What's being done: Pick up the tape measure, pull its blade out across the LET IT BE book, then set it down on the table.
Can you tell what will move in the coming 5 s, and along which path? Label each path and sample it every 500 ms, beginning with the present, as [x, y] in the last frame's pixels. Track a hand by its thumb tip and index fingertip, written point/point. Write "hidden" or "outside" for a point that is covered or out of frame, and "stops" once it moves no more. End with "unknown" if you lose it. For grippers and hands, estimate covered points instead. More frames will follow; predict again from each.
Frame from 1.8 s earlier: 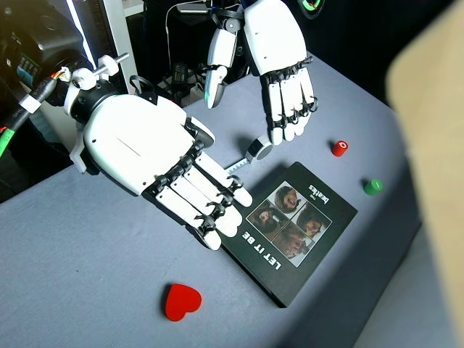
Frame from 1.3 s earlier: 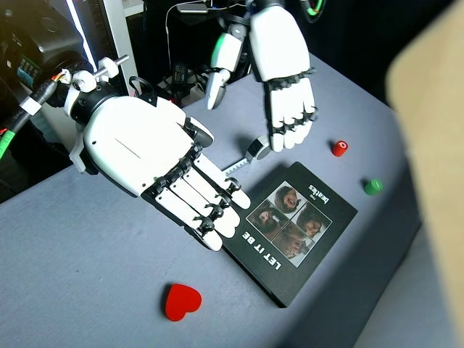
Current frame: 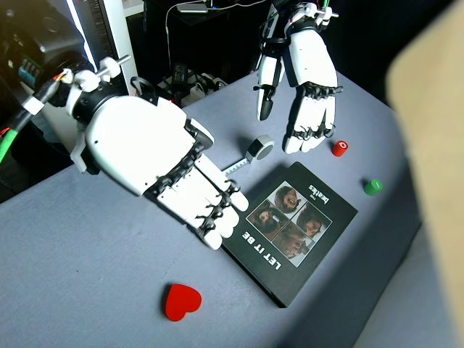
right robot hand: [262, 118]/[289, 151] [257, 123]/[280, 155] [239, 123]/[248, 158] [249, 132]/[264, 165] [256, 135]/[274, 164] [260, 137]/[281, 163] [256, 134]/[277, 161] [252, 132]/[273, 158] [250, 135]/[268, 159] [249, 137]/[267, 161] [249, 139]/[266, 161]

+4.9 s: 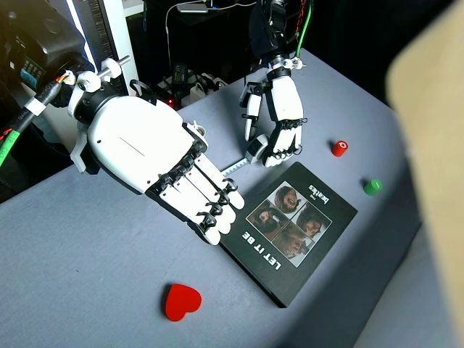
silver and black tape measure: [259, 149] [258, 148] [257, 147] [247, 142] [268, 141] [290, 139] [310, 137] [319, 139] stops
left robot hand: [202, 152]/[241, 207] [202, 153]/[244, 207] [202, 153]/[246, 207] [204, 152]/[251, 203] [212, 149]/[265, 192] [232, 159]/[278, 190] [255, 172]/[291, 191] [268, 196]/[300, 204] [274, 199]/[305, 206] [278, 201]/[306, 207] [276, 202]/[298, 208]
right robot hand: [249, 139]/[266, 162] [249, 140]/[264, 160] [249, 141]/[261, 158] [238, 137]/[250, 154] [257, 135]/[272, 157] [279, 133]/[294, 156] [299, 133]/[314, 154] [306, 134]/[325, 155] stops

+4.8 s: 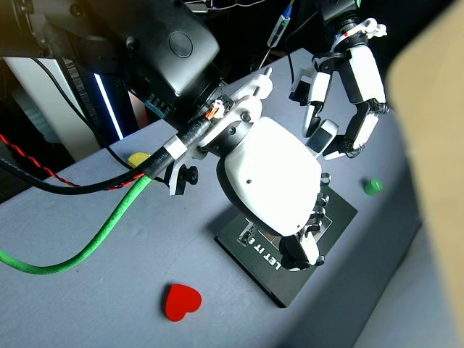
left robot hand: [278, 202]/[304, 207] [273, 202]/[290, 210] [269, 203]/[281, 210] [268, 203]/[278, 210] [267, 202]/[275, 208] [265, 202]/[272, 208] [259, 207]/[265, 213] [246, 223]/[253, 229] [226, 248]/[232, 253] [202, 277]/[210, 283] [179, 307]/[187, 314]

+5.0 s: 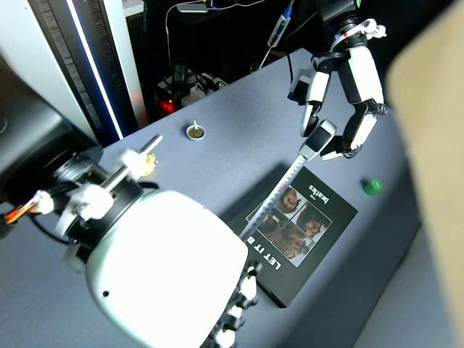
silver and black tape measure: [318, 139] [316, 139] [317, 139] [317, 139] [315, 139] [315, 139] [316, 138] [335, 136] [336, 136] [339, 138] [341, 138]
left robot hand: [179, 307]/[187, 314] [149, 343]/[158, 347] [127, 347]/[136, 347] [130, 344]/[140, 347] [133, 337]/[144, 344] [159, 287]/[188, 327] [201, 210]/[260, 302] [211, 162]/[264, 252] [205, 144]/[257, 230] [207, 135]/[258, 220] [209, 129]/[260, 212]
right robot hand: [304, 134]/[323, 156] [302, 134]/[321, 156] [302, 134]/[322, 156] [302, 134]/[322, 156] [301, 134]/[320, 155] [302, 133]/[320, 155] [303, 133]/[321, 154] [323, 130]/[338, 149] [326, 130]/[339, 148] [327, 133]/[341, 151] [329, 134]/[344, 151]

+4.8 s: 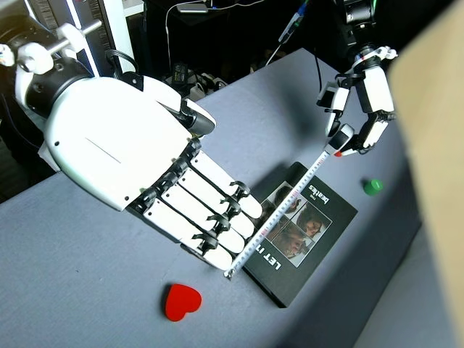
silver and black tape measure: [340, 139] [342, 137] [345, 136] [343, 136] [340, 137] [338, 137] [327, 131] [307, 120] [283, 117] [276, 126] [284, 132]
left robot hand: [209, 130]/[259, 215] [209, 127]/[261, 209] [209, 127]/[261, 207] [208, 125]/[262, 203] [209, 122]/[262, 199] [209, 119]/[263, 193] [209, 117]/[264, 190] [208, 117]/[264, 188] [208, 117]/[264, 187] [207, 120]/[262, 188] [207, 122]/[262, 187]
right robot hand: [328, 135]/[342, 152] [331, 133]/[346, 149] [334, 132]/[349, 149] [331, 132]/[347, 148] [328, 133]/[343, 149] [326, 132]/[340, 149] [316, 126]/[330, 144] [297, 115]/[310, 134] [275, 112]/[286, 131] [267, 120]/[278, 139] [275, 124]/[289, 143]

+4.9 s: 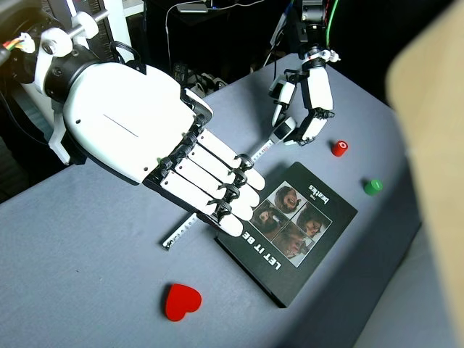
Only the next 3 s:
silver and black tape measure: [283, 130] [285, 136] [286, 142] [286, 147] stops
left robot hand: [207, 122]/[262, 187] [207, 121]/[263, 186] [207, 120]/[263, 185] [205, 124]/[254, 185] [192, 143]/[213, 181] [183, 140]/[198, 159] [182, 140]/[198, 158]
right robot hand: [274, 125]/[286, 142] [277, 123]/[299, 146] [281, 121]/[312, 150] [288, 121]/[326, 154] [306, 129]/[339, 154] [293, 144]/[314, 152] [283, 154]/[302, 166]

